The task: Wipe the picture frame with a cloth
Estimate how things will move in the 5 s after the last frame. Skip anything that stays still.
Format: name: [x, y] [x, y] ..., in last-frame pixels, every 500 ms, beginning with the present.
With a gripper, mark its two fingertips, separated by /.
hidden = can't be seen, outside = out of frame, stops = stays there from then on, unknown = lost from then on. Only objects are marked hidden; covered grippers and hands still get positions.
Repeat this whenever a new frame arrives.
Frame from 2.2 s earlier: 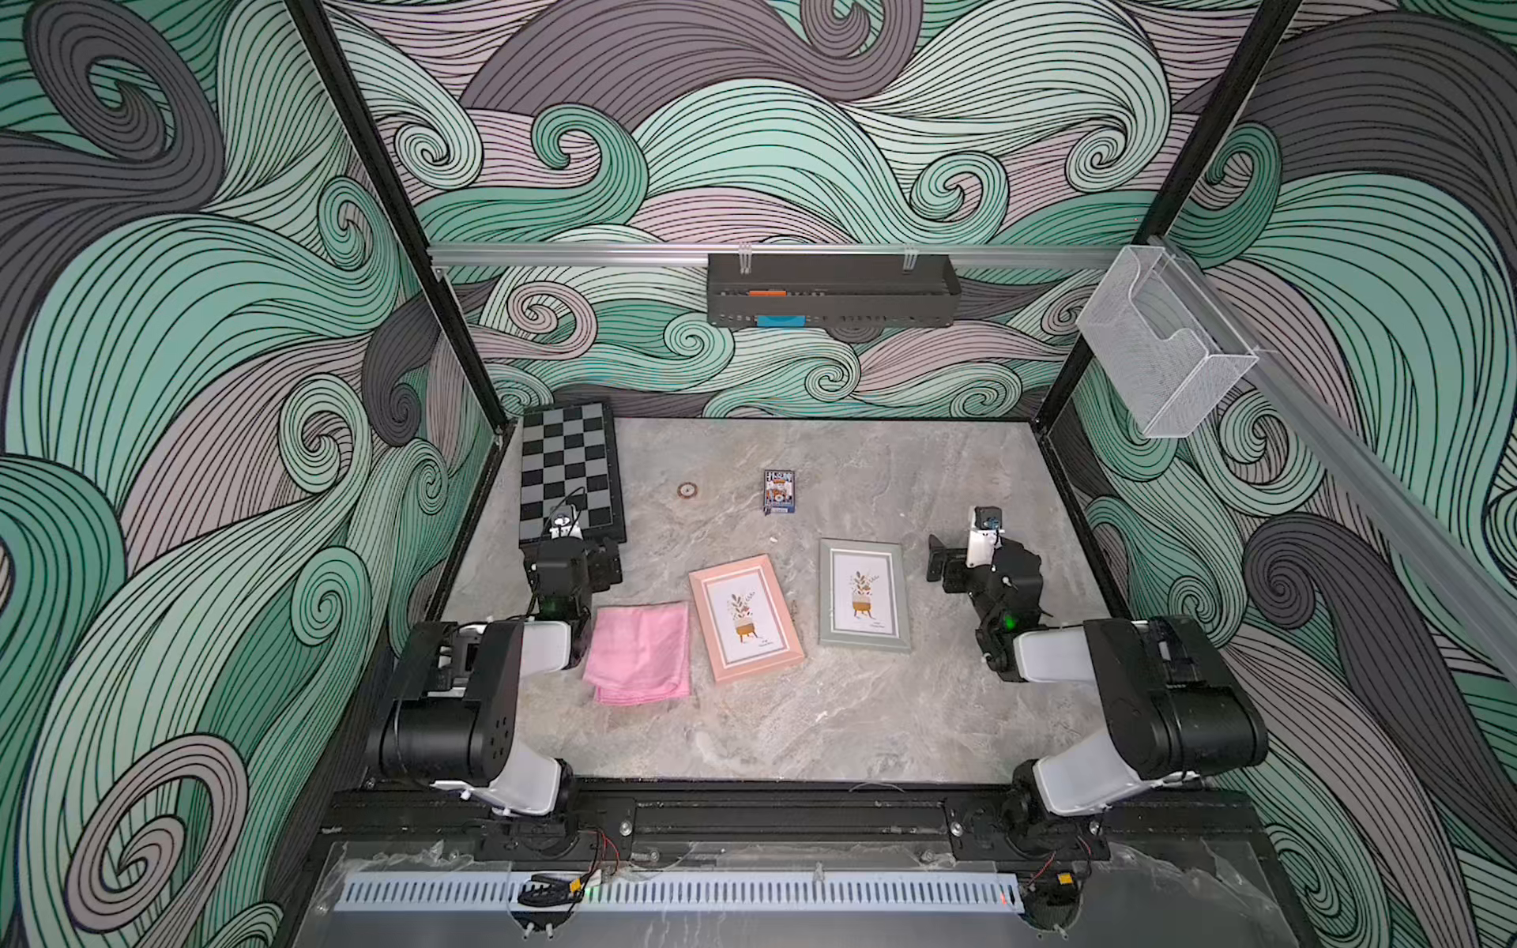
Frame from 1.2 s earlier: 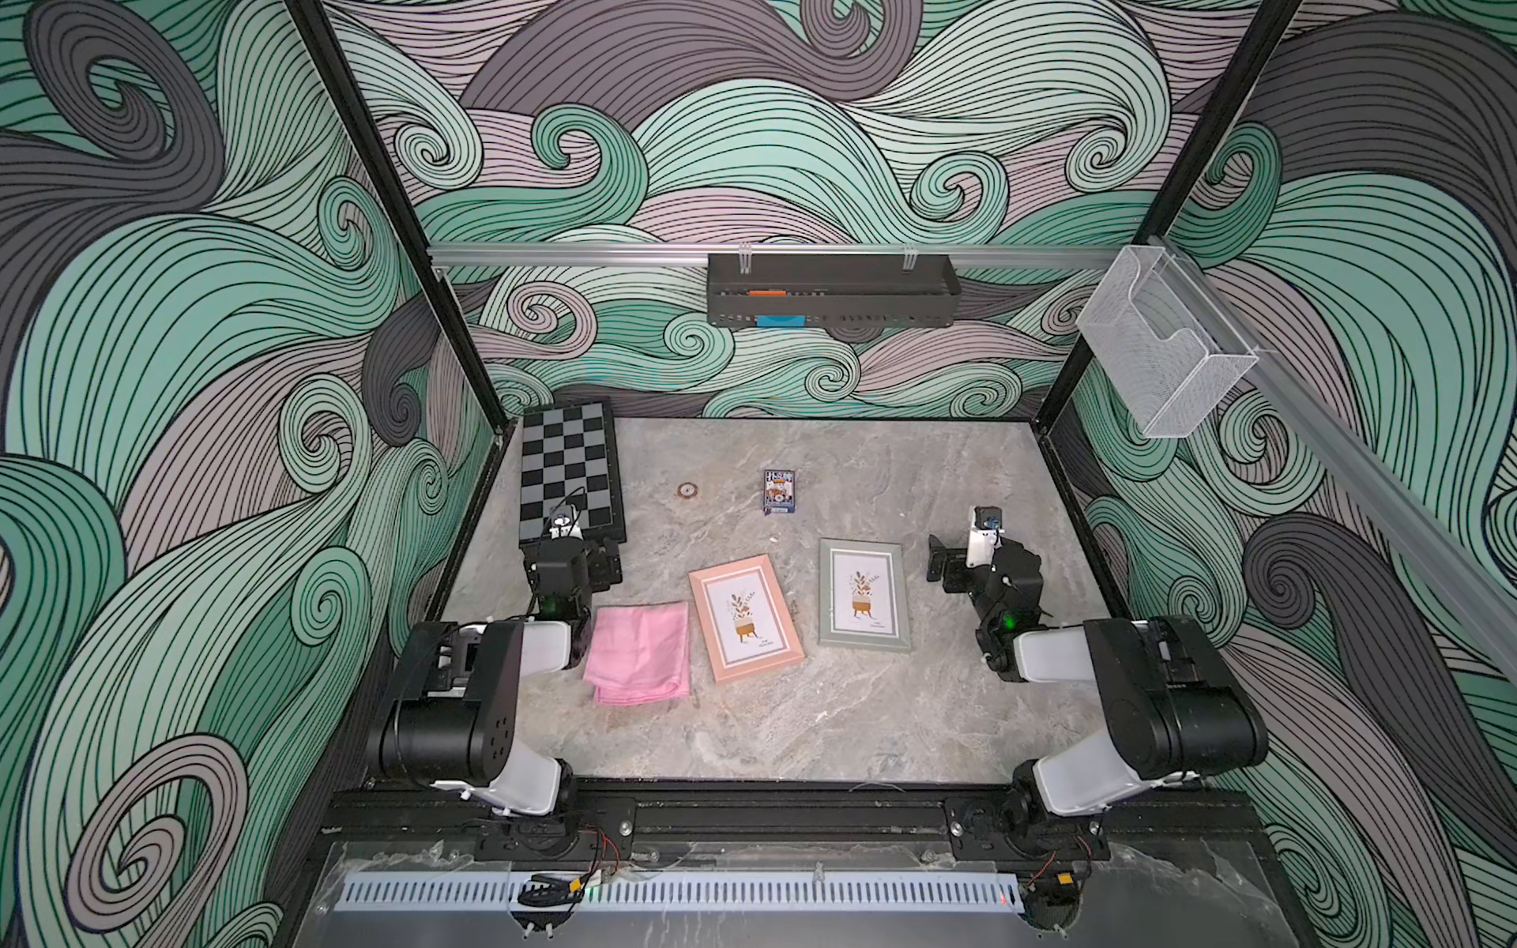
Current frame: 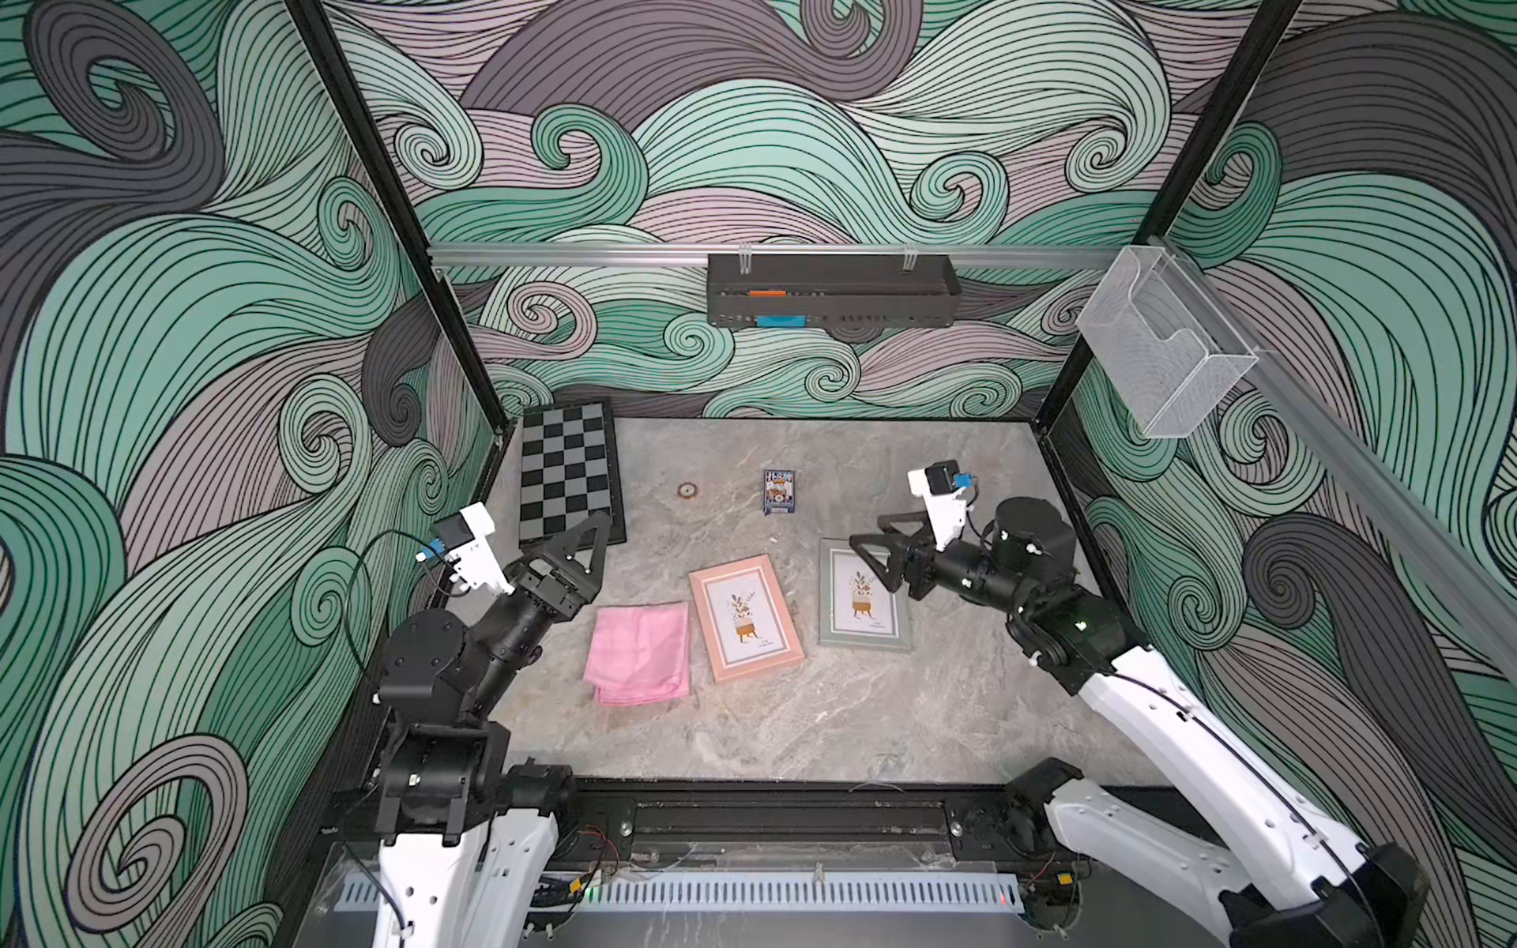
pink cloth: [638, 652] [638, 652] [641, 651] [657, 641] [707, 602] [756, 562] [765, 570] [765, 560] [792, 538] [844, 523] [867, 539]
left gripper: [593, 514]/[609, 524] [627, 616]/[649, 601] [646, 665]/[666, 644] [659, 645]/[668, 639] [706, 601]/[712, 602] [754, 557]/[756, 564] [748, 563]/[748, 573] [743, 557]/[741, 573] [755, 562]/[756, 586] [800, 574]/[805, 596] [841, 585]/[837, 609]
right gripper: [851, 545]/[879, 519] [856, 585]/[856, 556] [859, 608]/[843, 577] [853, 609]/[838, 579] [817, 608]/[818, 582] [780, 607]/[799, 585] [769, 588]/[764, 572] [755, 565]/[753, 552] [782, 536]/[781, 529] [839, 524]/[837, 516] [865, 542]/[863, 532]

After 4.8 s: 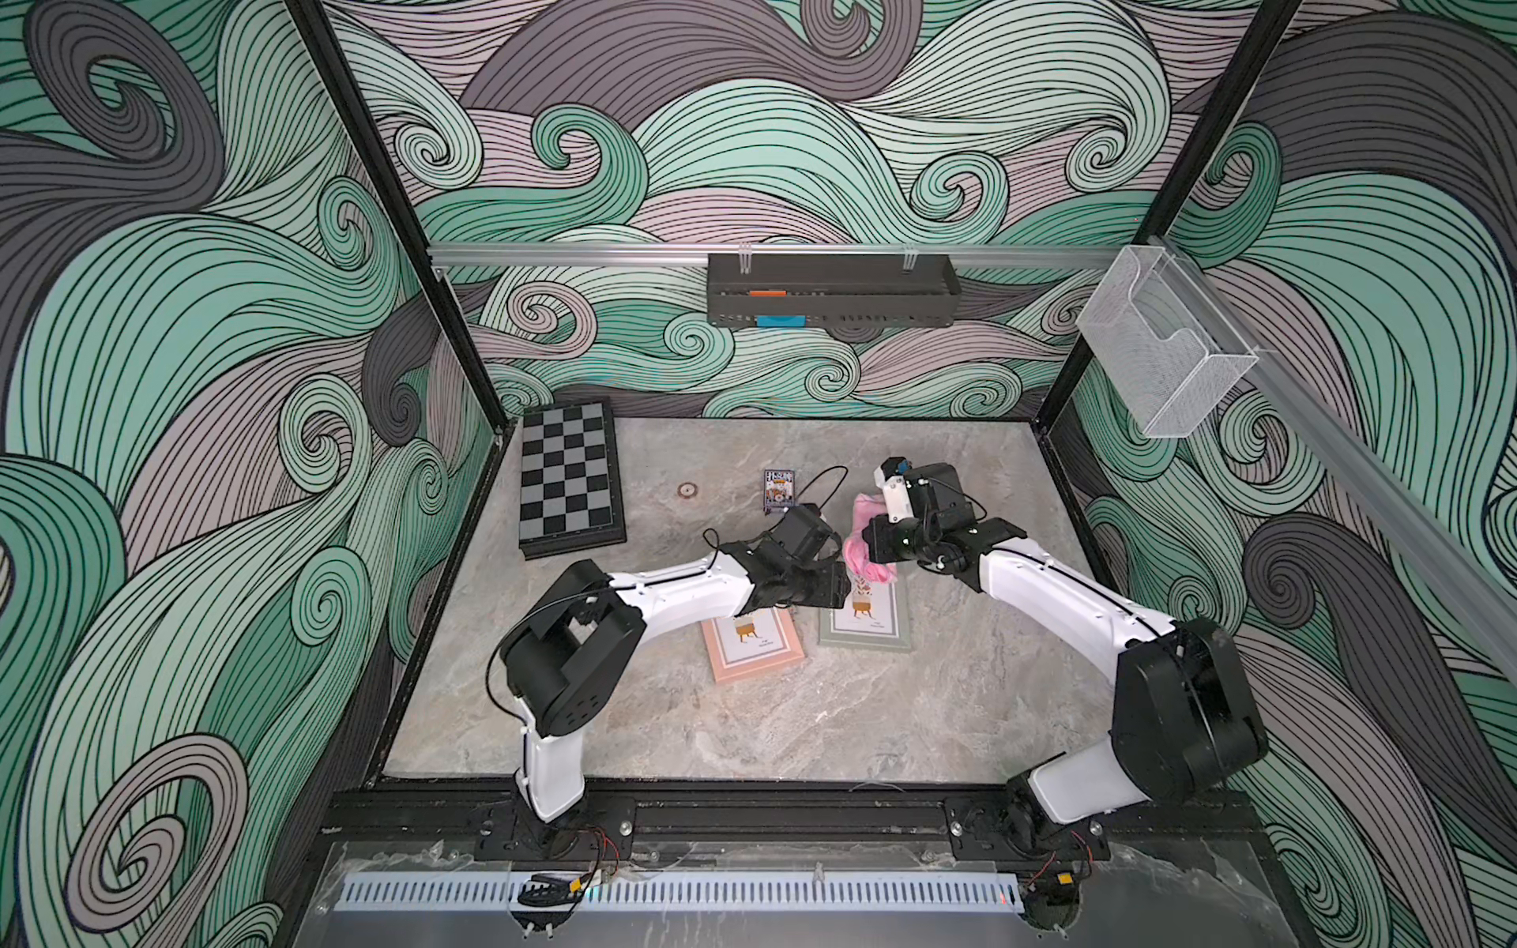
pink cloth: [870, 540] [863, 536] [856, 531] [878, 554] [853, 546] [889, 561] [894, 630] [884, 615] [890, 626] [869, 584] [863, 588]
left gripper: [844, 583]/[841, 604] [837, 588]/[831, 616] [830, 595]/[820, 628] [829, 610]/[817, 640] [825, 613]/[813, 642] [825, 610]/[813, 640] [821, 602]/[813, 632] stops
right gripper: [868, 543]/[865, 533] [861, 540]/[859, 531] [853, 536]/[851, 526] [874, 557]/[871, 547] [849, 550]/[846, 541] [884, 564]/[882, 554] [893, 629]/[891, 620] [884, 608]/[882, 599] [890, 622]/[888, 613] [869, 582]/[867, 572] [865, 582]/[862, 573]

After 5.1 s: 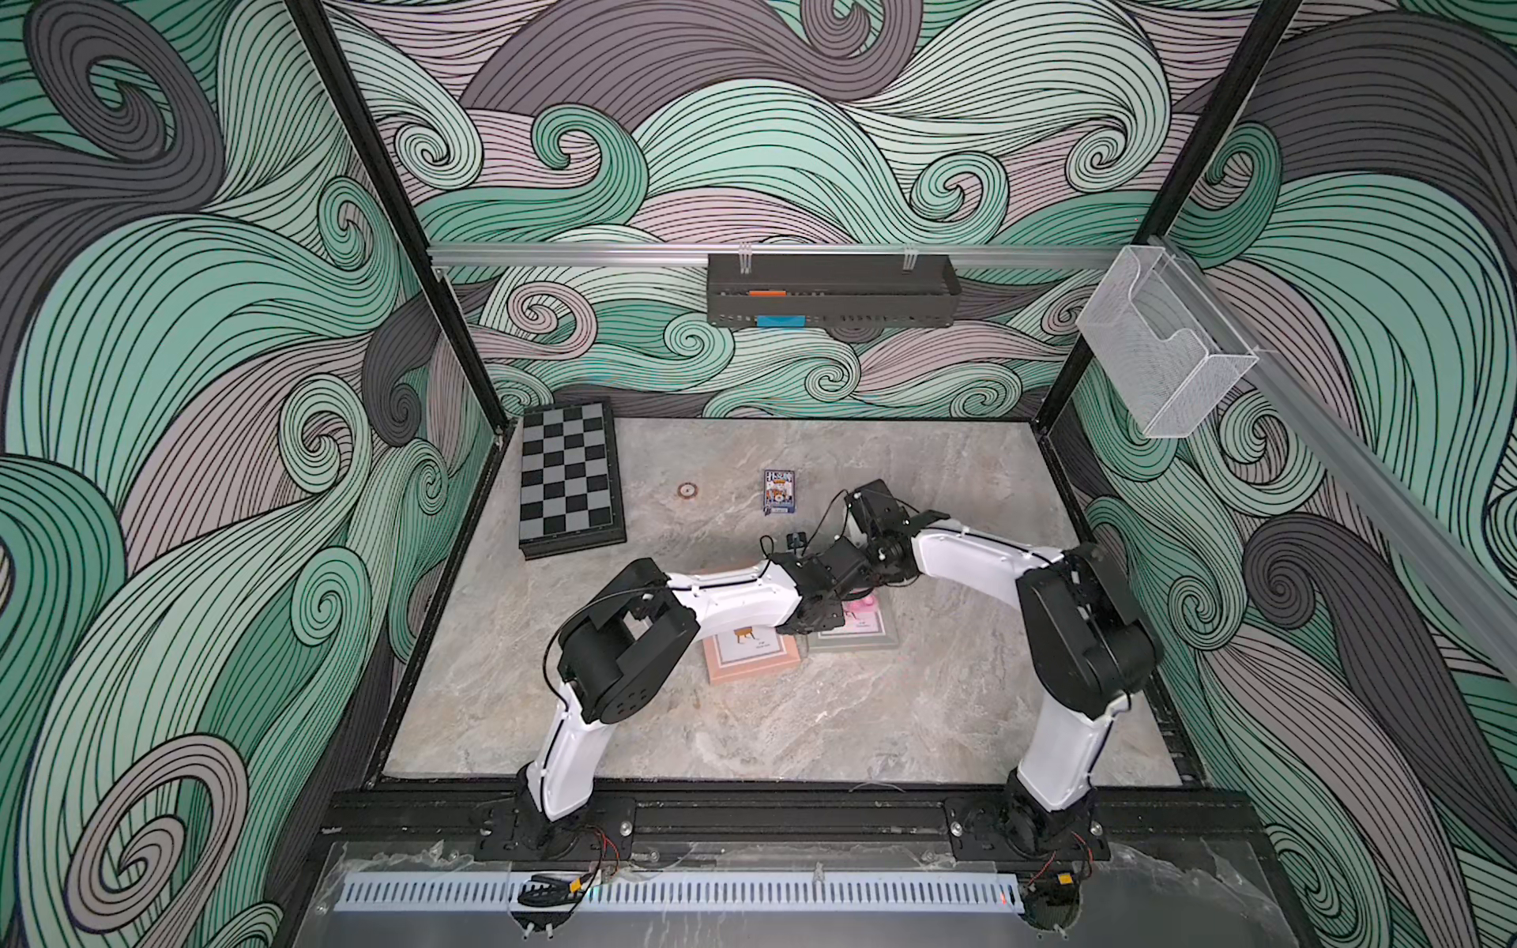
pink cloth: [863, 592] [861, 574] [868, 596] [869, 631] [864, 660] [848, 666] [884, 655] [882, 667] [880, 658] [881, 642] [883, 640]
right gripper: [865, 585]/[863, 576] [861, 571]/[859, 562] [868, 592]/[866, 583] [872, 629]/[869, 619] [866, 662]/[864, 652] [848, 663]/[846, 653] [884, 654]/[881, 644] [884, 661]/[882, 652] [883, 654]/[880, 645] [884, 642]/[881, 633] [885, 642]/[883, 632]

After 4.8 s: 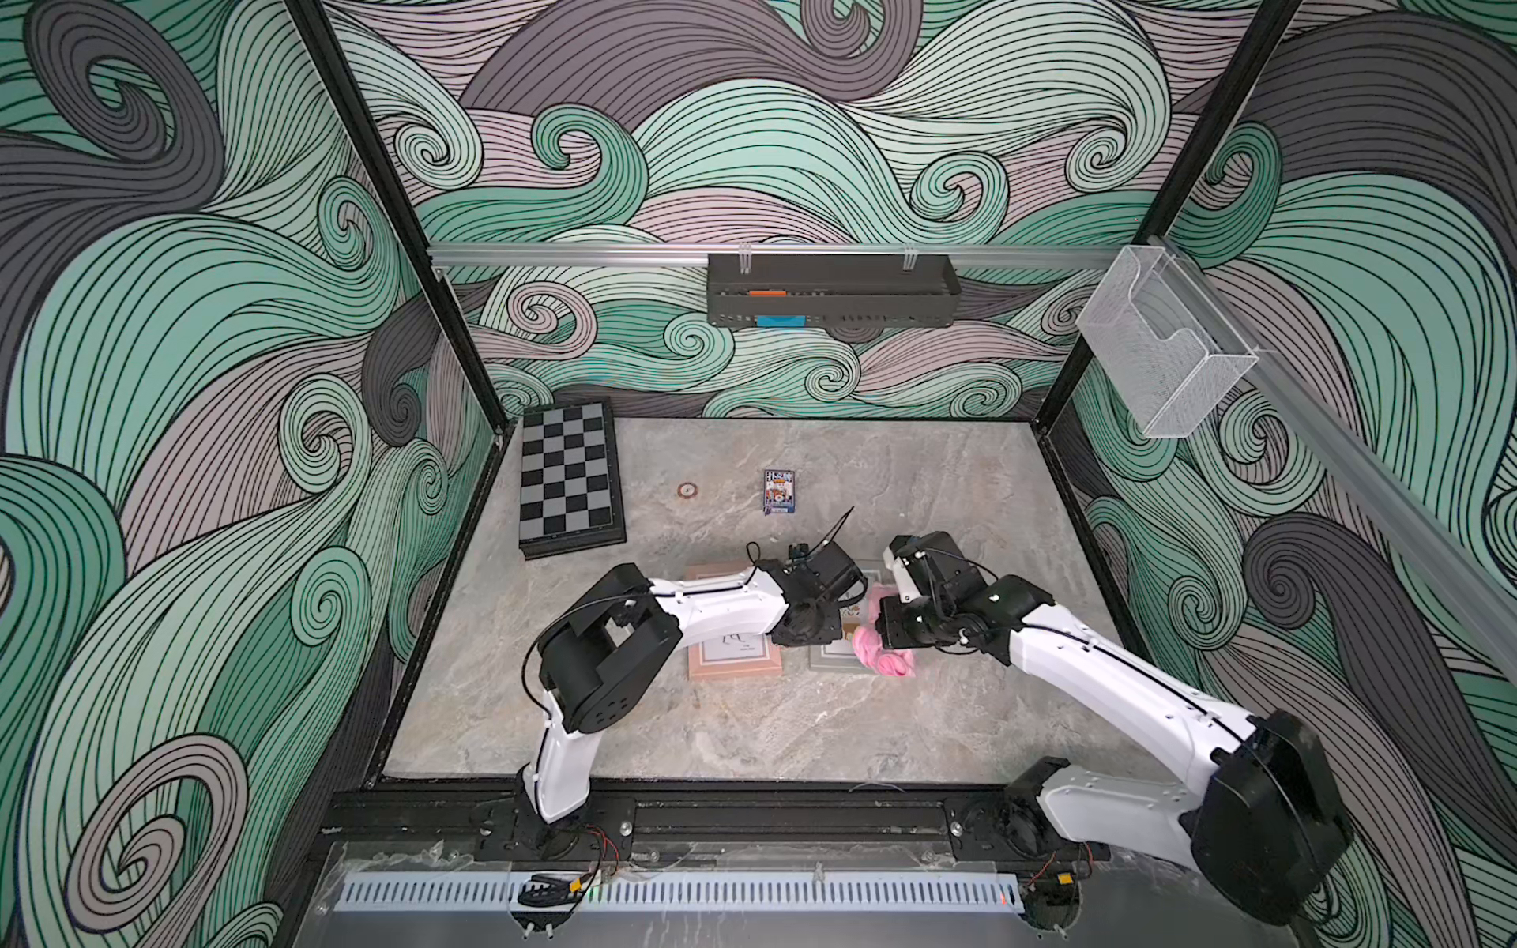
pink cloth: [882, 633] [884, 652] [886, 671] [912, 650] [914, 620] [884, 589] [875, 576] [868, 579] [859, 572] [849, 557] [838, 542]
left gripper: [820, 614]/[813, 645] [818, 612]/[812, 642] [816, 609]/[811, 640] [817, 609]/[813, 640] [842, 598]/[838, 623] [850, 583]/[855, 602] [857, 574]/[860, 591] [855, 585]/[859, 595] [850, 581]/[852, 588] [843, 565]/[843, 572] [837, 549]/[833, 556]
right gripper: [884, 635]/[882, 626] [886, 652]/[884, 642] [889, 669]/[886, 659] [914, 650]/[912, 640] [914, 622]/[912, 612] [875, 588]/[874, 578] [861, 572]/[861, 562] [857, 570]/[857, 557] [861, 576]/[860, 560] [871, 589]/[868, 570] [880, 602]/[876, 579]

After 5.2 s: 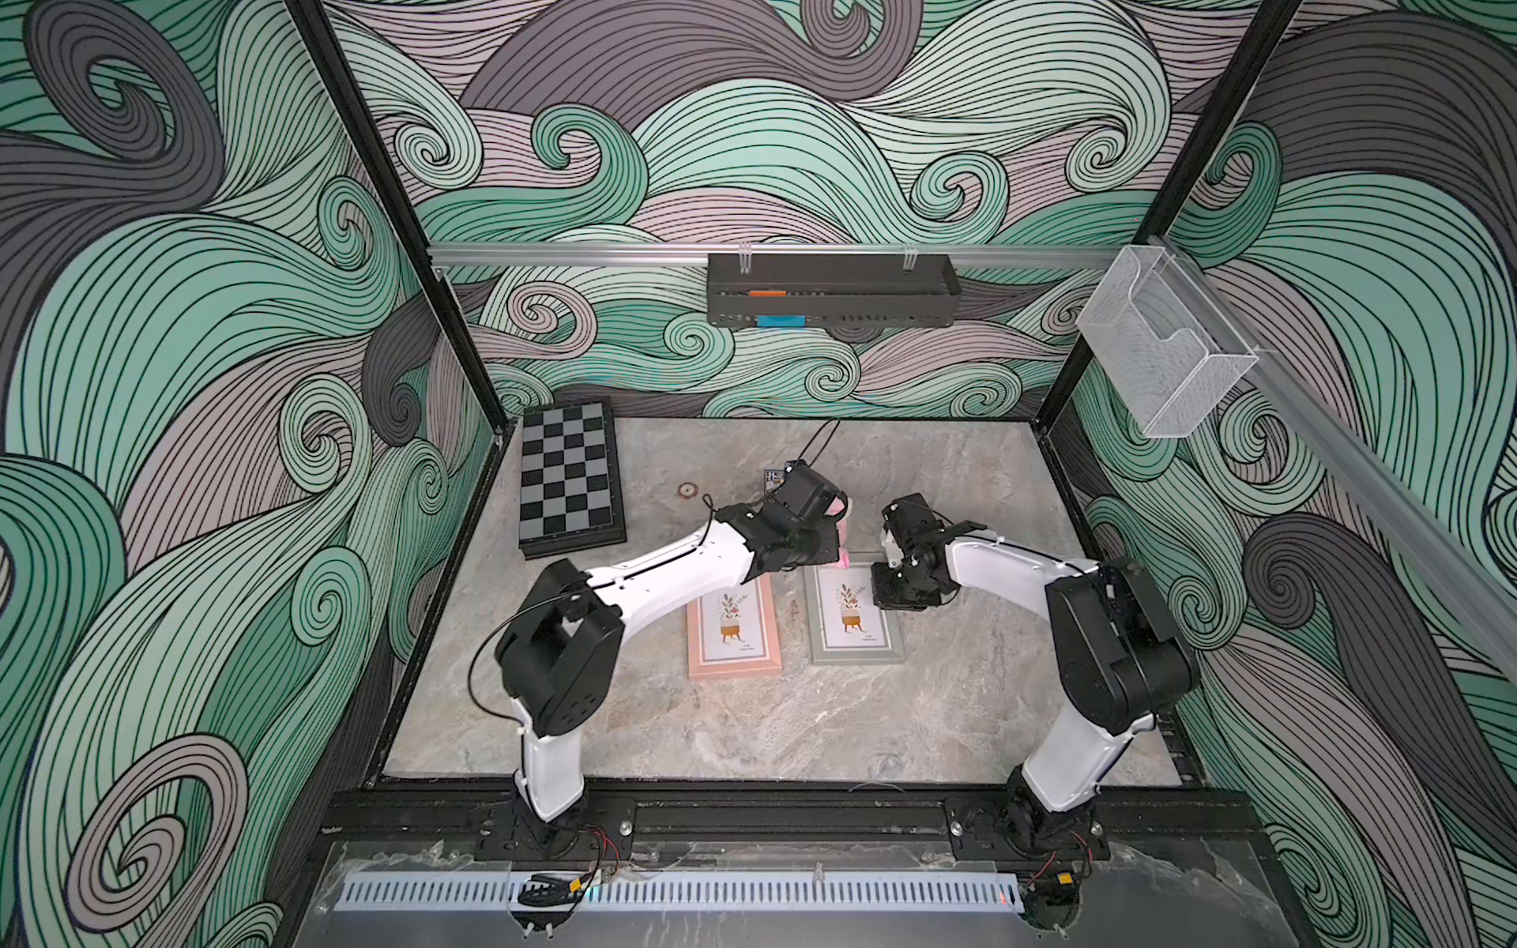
pink cloth: [834, 536] [838, 546] [841, 557] [846, 559] [820, 576] [808, 621] [825, 654] [837, 585] [849, 659] [844, 615] [856, 633]
left gripper: [834, 543]/[830, 550] [836, 551]/[831, 558] [837, 559]/[832, 566] [844, 557]/[839, 564] [820, 576]/[815, 583] [806, 623]/[801, 630] [820, 649]/[815, 656] [832, 581]/[827, 588] [841, 654]/[837, 661] [840, 613]/[835, 620] [850, 631]/[845, 638]

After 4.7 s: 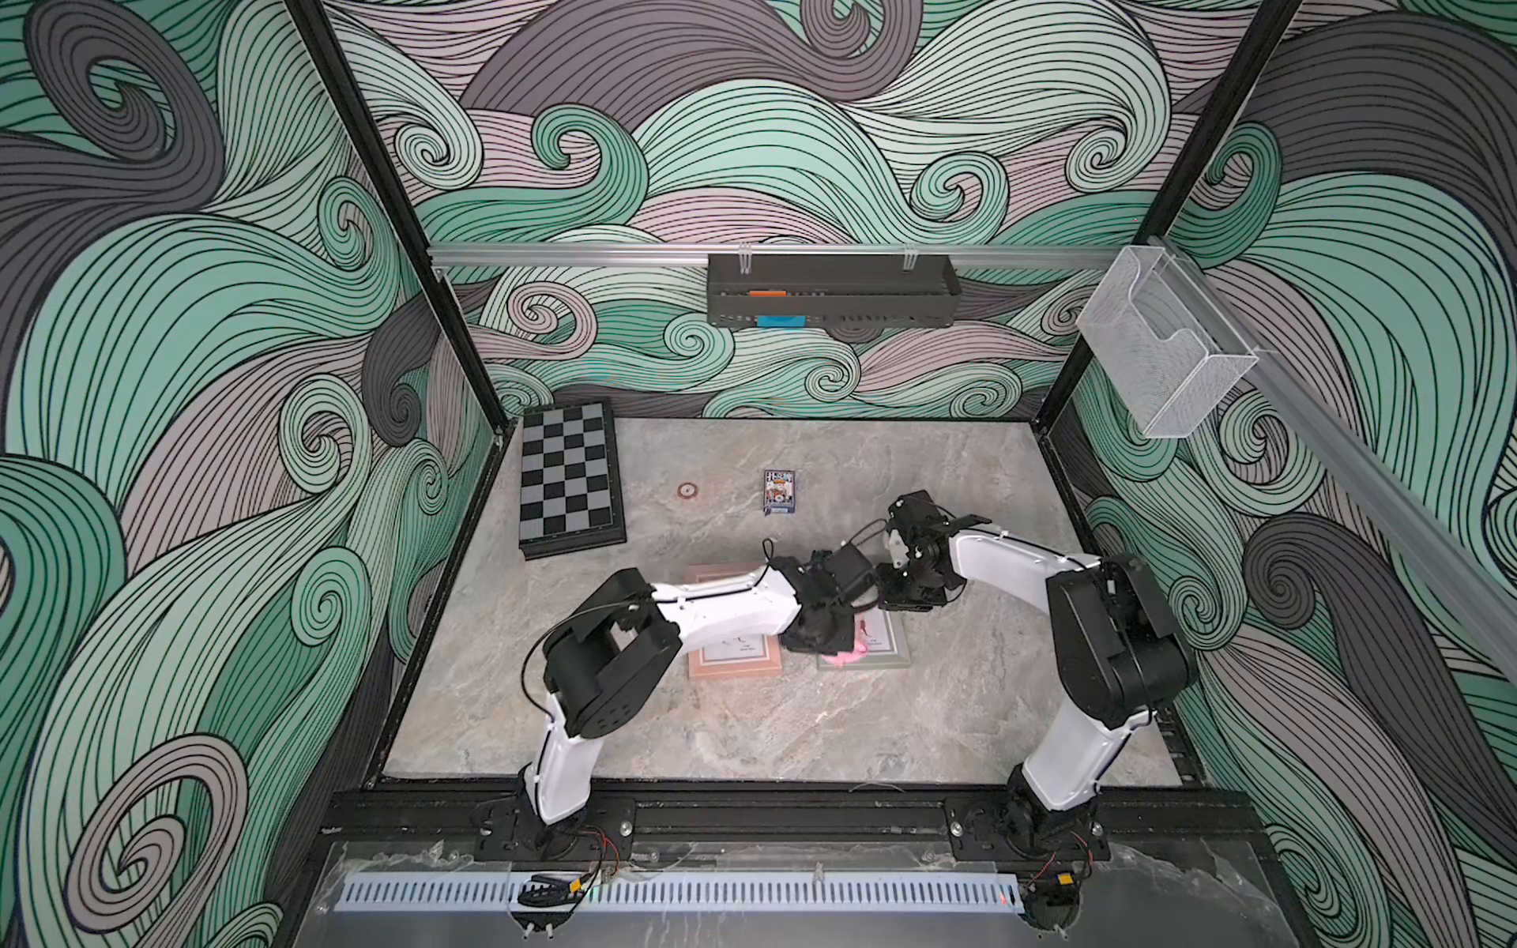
pink cloth: [841, 640] [865, 628] [866, 619] [869, 619] [899, 680] [885, 703] [840, 699] [809, 653] [777, 585] [788, 566] [796, 560]
left gripper: [834, 642]/[830, 649] [860, 623]/[856, 630] [862, 614]/[857, 622] [863, 615]/[859, 622] [894, 674]/[889, 683] [881, 700]/[877, 708] [838, 698]/[833, 705] [801, 659]/[799, 668] [773, 602]/[775, 610] [784, 581]/[786, 589] [793, 571]/[794, 584]
right gripper: [887, 609]/[882, 585] [889, 611]/[884, 588] [889, 611]/[884, 588] [889, 611]/[884, 588] [889, 611]/[884, 588] [887, 611]/[883, 588] [891, 613]/[886, 589] [893, 600]/[890, 578] [838, 579]/[836, 563] [803, 573]/[800, 560] [787, 565]/[786, 556]

